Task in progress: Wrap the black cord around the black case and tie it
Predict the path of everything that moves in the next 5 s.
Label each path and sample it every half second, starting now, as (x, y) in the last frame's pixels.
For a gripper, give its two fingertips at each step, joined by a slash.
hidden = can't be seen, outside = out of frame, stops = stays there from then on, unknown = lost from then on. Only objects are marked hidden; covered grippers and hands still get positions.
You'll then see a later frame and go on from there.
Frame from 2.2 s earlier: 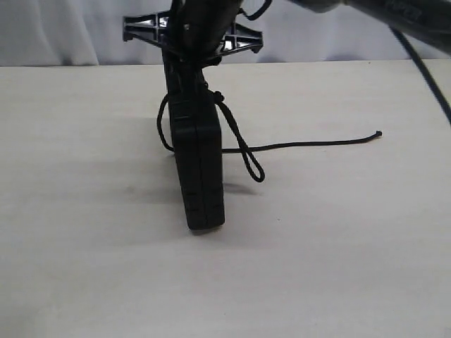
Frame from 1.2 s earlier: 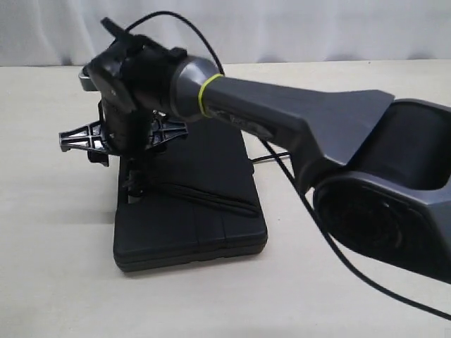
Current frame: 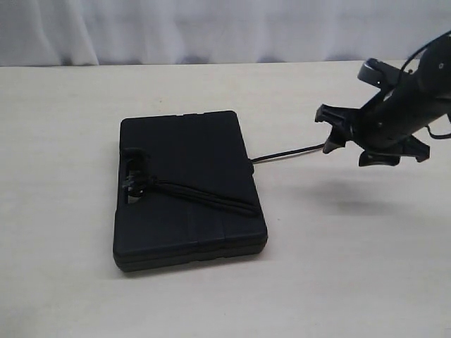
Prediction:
black cord: (236, 175) (236, 175) (234, 173) (215, 175) (213, 177) (209, 177) (209, 177) (212, 177) stops
robot's left gripper: outside outside outside outside outside outside outside outside outside (12, 1)/(12, 1) outside
robot's right gripper: (321, 145)/(354, 157) (319, 134)/(344, 154) (302, 130)/(315, 140) (278, 148)/(281, 148) (273, 159)/(276, 159) (256, 154)/(258, 153) (268, 140)/(270, 140) (288, 144)/(290, 143) stops

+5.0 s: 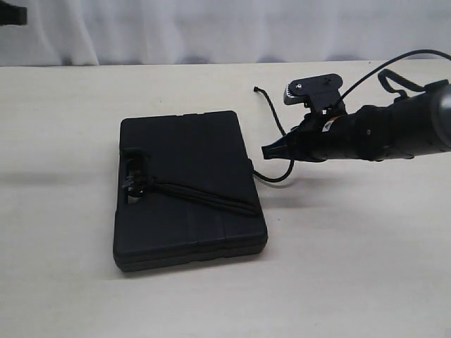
black cord: (214, 177) (214, 177) (213, 174) (210, 161) (201, 144) (197, 142) (197, 143) (197, 143) (202, 146) (197, 150) (191, 151)
robot's left gripper: outside (208, 143)/(208, 171) (236, 180)/(233, 197) (226, 163)/(226, 165) (187, 100)/(188, 101) (178, 91)/(179, 92) (177, 99)/(178, 99) stops
robot's right gripper: (288, 144)/(290, 143) (288, 145)/(290, 144) (288, 145)/(290, 144) (288, 144)/(290, 144) (286, 124)/(289, 123) (278, 115)/(280, 114) (277, 107)/(290, 104) (267, 134)/(275, 132) (285, 146)/(288, 145) (279, 156)/(282, 155) (267, 157)/(270, 155)

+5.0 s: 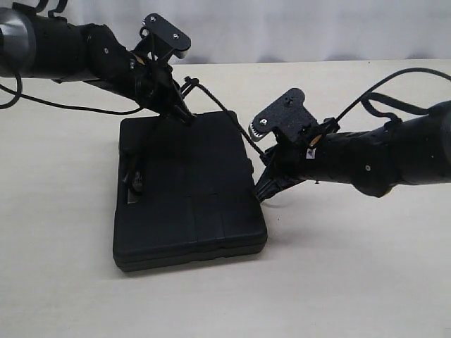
robot's left gripper: (177, 98)/(178, 99) (177, 110)/(178, 111) (141, 97)/(142, 98) (170, 105)/(171, 106) (173, 108)/(174, 109) (166, 108)/(167, 109) (160, 110)/(160, 111) (161, 110)/(161, 111) (162, 107)/(162, 108) (162, 107)/(163, 108) (176, 109)/(176, 109)
robot's right gripper: (265, 158)/(267, 156) (266, 172)/(268, 170) (255, 172)/(257, 170) (240, 177)/(242, 175) (241, 175)/(243, 172) (243, 170)/(244, 168) (240, 158)/(243, 156) (254, 141)/(256, 139) (241, 151)/(243, 149) (260, 136)/(263, 134) (257, 139)/(259, 138)

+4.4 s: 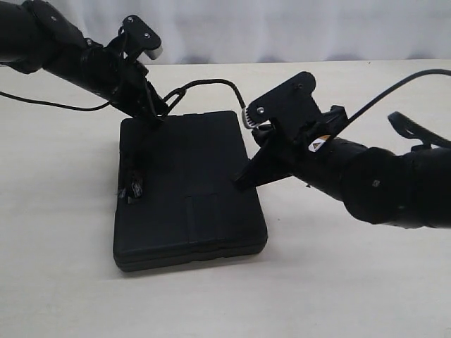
black cord: (186, 145) (187, 146) (187, 147) (186, 146) (189, 145) (188, 144) (185, 148) (182, 156) (210, 155) (222, 155) (221, 155)
robot's left gripper: (162, 107)/(163, 108) (171, 107)/(172, 108) (171, 99)/(172, 100) (169, 105)/(170, 106) (180, 106)/(181, 107) (183, 98)/(184, 98) (178, 93)/(179, 94) (170, 94)/(171, 95) stops
robot's right gripper: (257, 136)/(260, 134) (258, 142)/(261, 140) (254, 147)/(257, 146) (254, 140)/(257, 139) (254, 140)/(257, 138) (250, 153)/(253, 151) (238, 161)/(240, 160) (226, 205)/(232, 199) (241, 155)/(263, 142) (351, 119)/(370, 122) (348, 142)/(366, 144)

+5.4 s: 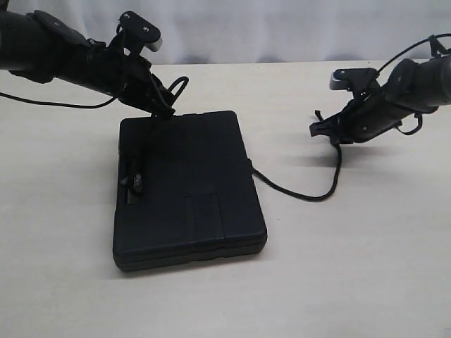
black cord: (217, 156) (210, 156) (202, 161) (201, 163) (201, 164) (200, 165) (200, 165) (201, 166) stops
robot's left gripper: (169, 96)/(169, 96) (169, 97)/(170, 97) (180, 109)/(181, 110) (196, 114)/(197, 115) (194, 111)/(194, 112) (183, 116)/(184, 118) (193, 121)/(193, 122) (191, 121)/(191, 122) (192, 118)/(192, 120) (198, 126)/(198, 127) (207, 135)/(207, 139)
robot's right gripper: (330, 143)/(333, 143) (300, 128)/(303, 127) (239, 135)/(241, 134) (226, 140)/(229, 139) (225, 134)/(227, 133) (226, 144)/(228, 143) (225, 141)/(228, 140) (225, 141)/(228, 140) (225, 142)/(228, 141) (225, 139)/(228, 138) (225, 137)/(227, 136)

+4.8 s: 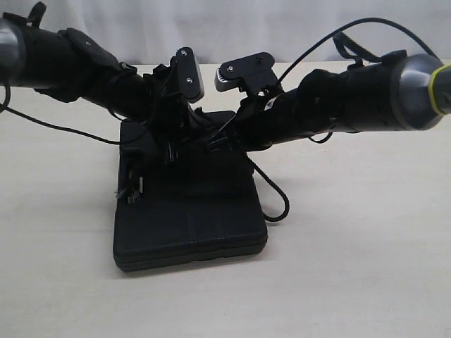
robot's left gripper: (204, 130)/(204, 131) (186, 102)/(193, 134) (191, 88)/(201, 119) (206, 99)/(212, 116) (208, 114)/(208, 115) (193, 101)/(197, 126) (204, 96)/(205, 122) (204, 105)/(204, 122) (205, 97)/(206, 120) (208, 111)/(208, 111) (202, 105)/(202, 105)
robot's right gripper: (225, 138)/(227, 137) (225, 136)/(227, 135) (225, 136)/(227, 135) (225, 136)/(227, 135) (225, 136)/(227, 135) (225, 136)/(227, 135) (225, 136)/(227, 135) (225, 136)/(227, 135) (225, 136)/(227, 135) (225, 136)/(227, 135) (215, 140)/(236, 126)

